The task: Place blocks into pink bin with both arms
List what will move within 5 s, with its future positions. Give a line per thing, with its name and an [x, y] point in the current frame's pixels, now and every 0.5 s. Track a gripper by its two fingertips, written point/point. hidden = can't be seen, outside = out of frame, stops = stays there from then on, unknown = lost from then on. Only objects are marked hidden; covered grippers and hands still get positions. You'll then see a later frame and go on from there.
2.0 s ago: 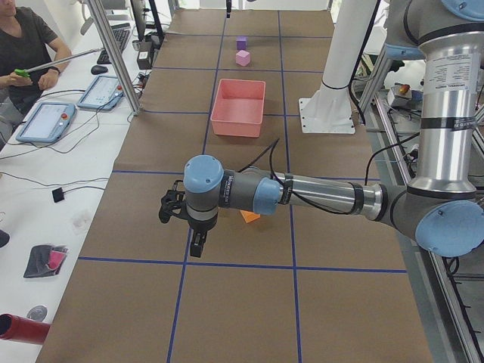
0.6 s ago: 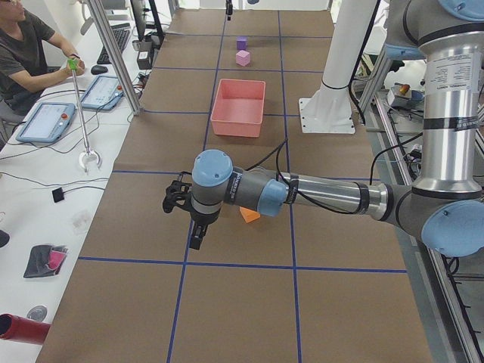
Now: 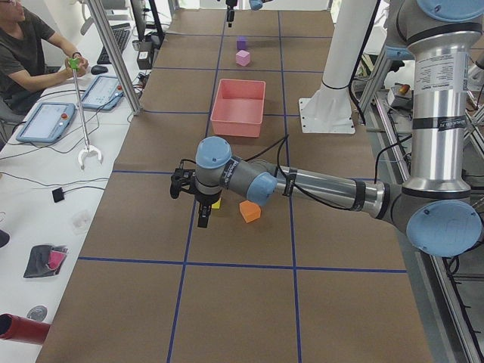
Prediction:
purple block: [241, 43] [241, 43] [241, 43] [240, 43] [233, 45] [228, 49] [229, 57] [238, 73] [244, 84] [251, 95] [254, 101]
orange block: [250, 210] [250, 210] [250, 210] [250, 210] [250, 210] [250, 210] [250, 210] [250, 210] [249, 210] [248, 209] [246, 187]
robot's left gripper: [202, 224]/[207, 200] [206, 217]/[209, 194] [206, 216]/[209, 193] [207, 217]/[209, 194] [215, 214]/[215, 191] [233, 211]/[230, 190] [249, 216]/[245, 197] [255, 216]/[250, 198] [255, 217]/[251, 199] [253, 217]/[250, 201] [251, 204]/[249, 192]
robot's right gripper: [230, 27]/[229, 22] [234, 35]/[234, 29] [240, 41]/[240, 35] [242, 43]/[241, 37] [239, 44]/[240, 40] [226, 47]/[228, 45] [227, 56]/[231, 54] [236, 73]/[240, 70] [248, 86]/[251, 82] [251, 91]/[255, 86] [248, 80]/[253, 74]

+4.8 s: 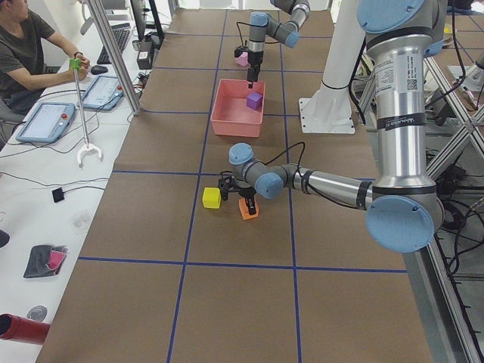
orange block: [248, 209] [244, 161] [241, 115] [241, 105] [242, 100] [243, 105] [246, 112] [248, 115] stops
robot's left gripper: [252, 214]/[250, 201] [247, 176]/[245, 164] [244, 120]/[241, 110] [246, 103]/[243, 94] [244, 105]/[242, 98] [246, 108]/[244, 101] [246, 108]/[244, 101] [246, 108]/[244, 99] [236, 100]/[234, 88] [225, 129]/[228, 115] [209, 175]/[216, 160]
robot's right gripper: [251, 88]/[255, 82] [241, 69]/[247, 63] [236, 57]/[240, 50] [239, 50]/[242, 42] [240, 50]/[246, 41] [239, 56]/[246, 49] [243, 58]/[249, 51] [245, 59]/[251, 52] [244, 61]/[248, 56] [234, 62]/[239, 58] [234, 66]/[239, 62]

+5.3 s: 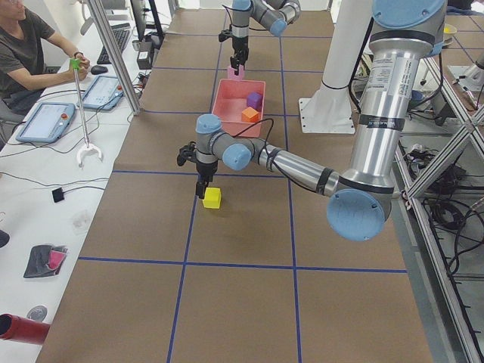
pink block: [236, 73] [240, 84] [243, 89] [245, 91] [246, 97] [245, 106] hidden hidden hidden [245, 106] [245, 106]
yellow block: [212, 197] [212, 197] [212, 197] [212, 197] [213, 196] [215, 183] [214, 140] [219, 125] [224, 117] [229, 108] [228, 109]
robot's left gripper: [202, 197]/[210, 182] [198, 202]/[204, 186] [200, 200]/[204, 184] [203, 204]/[206, 187] [206, 202]/[209, 191] [210, 195]/[212, 184] [208, 150]/[209, 140] [226, 103]/[225, 95] [230, 105]/[229, 98] [227, 110]/[226, 103] [225, 108]/[223, 96]
robot's right gripper: [237, 75]/[243, 71] [241, 87]/[246, 82] [246, 93]/[250, 87] [250, 95]/[254, 90] [245, 91]/[252, 83] [233, 65]/[242, 59] [229, 49]/[236, 42] [232, 47]/[238, 39] stops

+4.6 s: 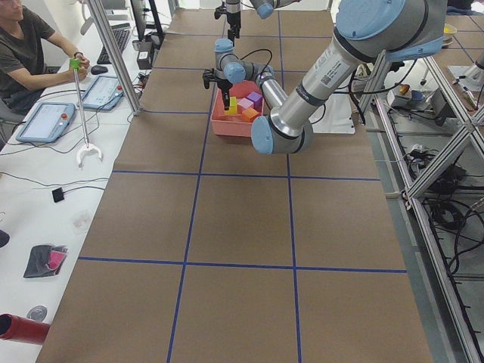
robot's left gripper: [227, 110]/[226, 103] [225, 108]/[223, 95] [230, 127]/[231, 112] [215, 175]/[222, 157] [197, 240]/[208, 215] [199, 254]/[207, 227] [204, 256]/[211, 229] [209, 259]/[215, 231] [214, 262]/[220, 234] [225, 267]/[229, 238] [227, 268]/[231, 240]
robot's right gripper: [233, 46]/[238, 39] [232, 44]/[237, 36] [230, 31]/[233, 23] [234, 14]/[235, 7] [242, 6]/[242, 0] stops

